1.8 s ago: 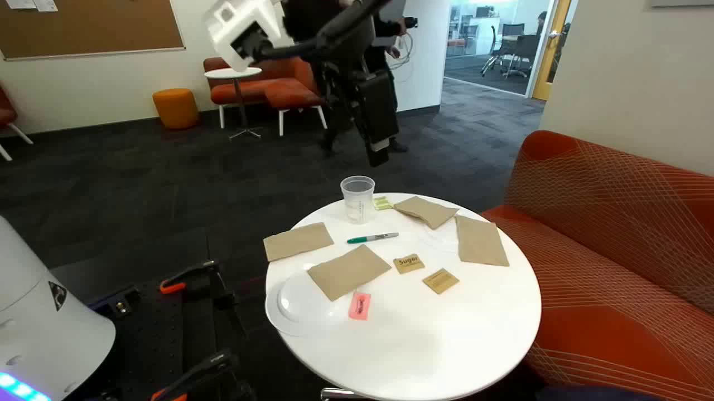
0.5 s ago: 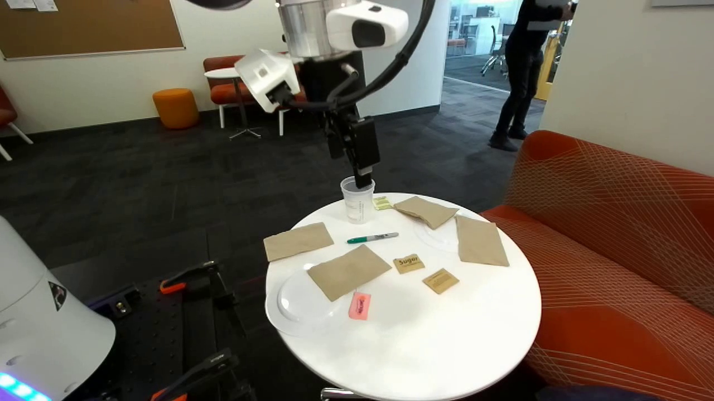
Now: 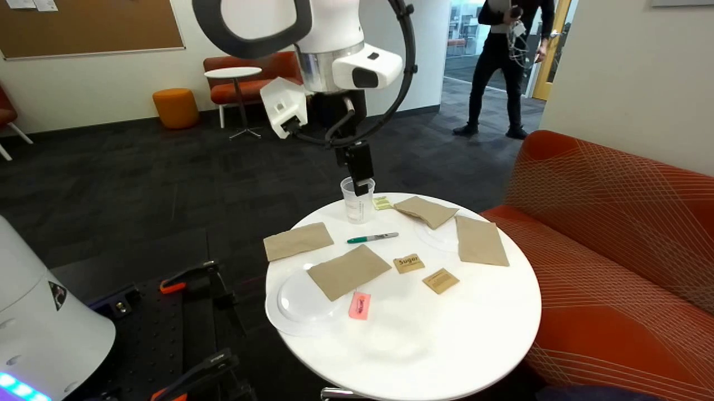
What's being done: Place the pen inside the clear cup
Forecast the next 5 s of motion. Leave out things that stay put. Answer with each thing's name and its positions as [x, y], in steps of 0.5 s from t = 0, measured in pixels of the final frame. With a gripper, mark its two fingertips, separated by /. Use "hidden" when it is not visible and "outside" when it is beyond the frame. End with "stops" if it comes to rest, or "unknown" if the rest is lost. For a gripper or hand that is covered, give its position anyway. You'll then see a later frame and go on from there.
green-capped marker pen: [373, 237] [373, 237] [373, 237] [373, 237] [373, 237] [373, 237] [373, 239] [373, 241] [375, 230] [379, 202] [379, 180]
gripper: [363, 192]/[345, 167] [373, 198]/[361, 174] [384, 216]/[374, 194] [388, 227]/[378, 206] [394, 232]/[384, 211] [392, 241]/[383, 220] [390, 245]/[381, 226] [387, 245]/[383, 237] [387, 239]/[386, 236] [396, 206]/[393, 204] [393, 170]/[390, 168]

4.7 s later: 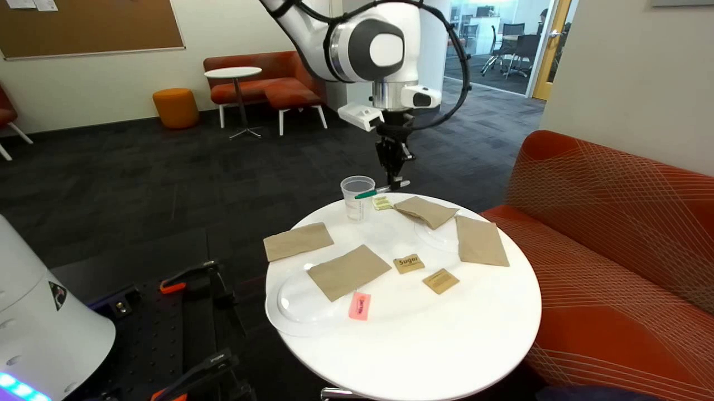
green-capped marker pen: [382, 189] [376, 172] [371, 155] [373, 157] [376, 162] [374, 160] [369, 155] [362, 149] [358, 144] stops
gripper: [396, 189]/[393, 187] [389, 154]/[385, 152] [385, 150]/[381, 148] [387, 155]/[383, 153] [388, 158]/[384, 156] [385, 154]/[380, 152] [376, 149]/[371, 148] [365, 141]/[360, 140] [361, 132]/[357, 132] [358, 129]/[354, 129] [354, 130]/[350, 131]

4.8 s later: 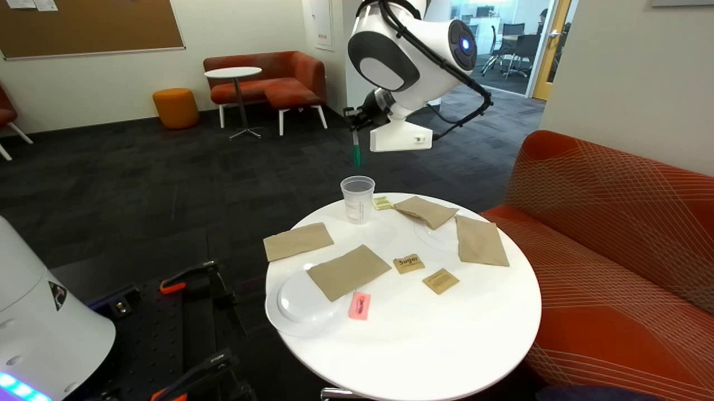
green-capped marker pen: [355, 139] [355, 142] [355, 145] [355, 147] [352, 154] [351, 161] [353, 168] [356, 176] [357, 180] [357, 198] [357, 199]
gripper: [356, 129]/[352, 129] [354, 133]/[349, 133] [355, 131]/[350, 132] [354, 135]/[350, 136] [350, 144]/[346, 145] [351, 152]/[347, 153] [352, 159]/[349, 160] [356, 166]/[352, 167] [357, 171]/[353, 172] [362, 173]/[349, 177] [371, 170]/[345, 177]

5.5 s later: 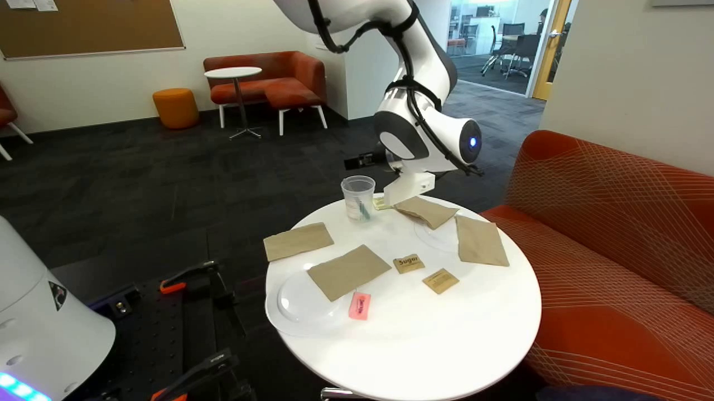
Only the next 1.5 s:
gripper: [374, 158]/[347, 166] [370, 135]/[342, 144] [361, 109]/[331, 119] [351, 89]/[321, 101]

